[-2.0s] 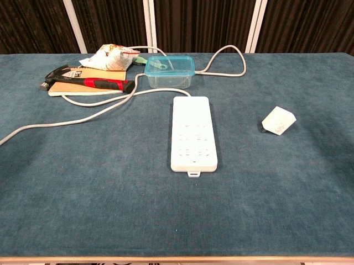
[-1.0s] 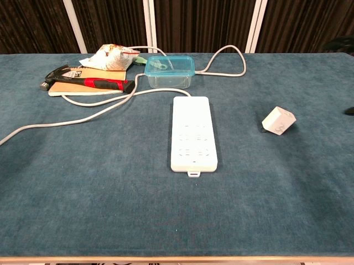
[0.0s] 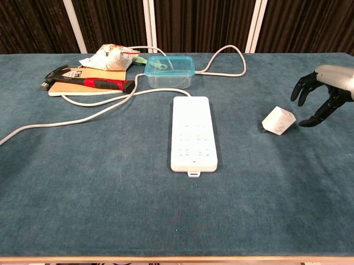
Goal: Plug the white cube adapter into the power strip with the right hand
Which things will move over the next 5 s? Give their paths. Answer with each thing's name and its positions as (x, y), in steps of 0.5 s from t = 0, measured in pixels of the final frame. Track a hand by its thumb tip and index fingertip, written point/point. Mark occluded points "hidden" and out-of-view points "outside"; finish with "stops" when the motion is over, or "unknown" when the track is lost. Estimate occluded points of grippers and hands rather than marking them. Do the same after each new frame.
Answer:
white cube adapter: (279, 121) (279, 121) (279, 121) (279, 121) (259, 105) (238, 94) (220, 101) (218, 106) (212, 110) (210, 113) (208, 115)
right robot hand: (300, 124)/(292, 100) (288, 125)/(283, 104) (284, 126)/(280, 109) (282, 124)/(280, 109) (264, 109)/(260, 92) (243, 96)/(236, 79) (222, 103)/(216, 86) (219, 109)/(214, 92) (213, 113)/(209, 96) (211, 116)/(206, 98) (209, 119)/(204, 101)

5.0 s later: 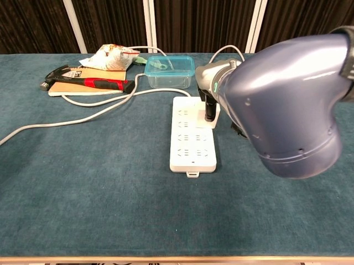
right robot hand: (209, 119)/(204, 101) (209, 121)/(203, 102) (206, 127)/(193, 97) (206, 122)/(191, 77) (183, 55)/(188, 40) (178, 28)/(175, 34) (182, 46)/(183, 61) (179, 60)/(182, 73) (178, 67)/(181, 79) stops

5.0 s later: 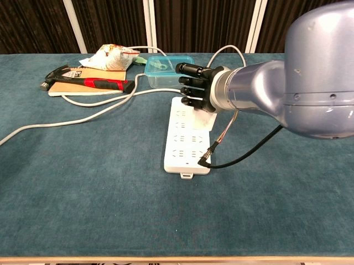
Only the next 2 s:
right robot hand: (177, 68)/(180, 80) (172, 68)/(174, 81) (173, 55)/(173, 68) (229, 47)/(222, 33) (311, 67)/(300, 11)

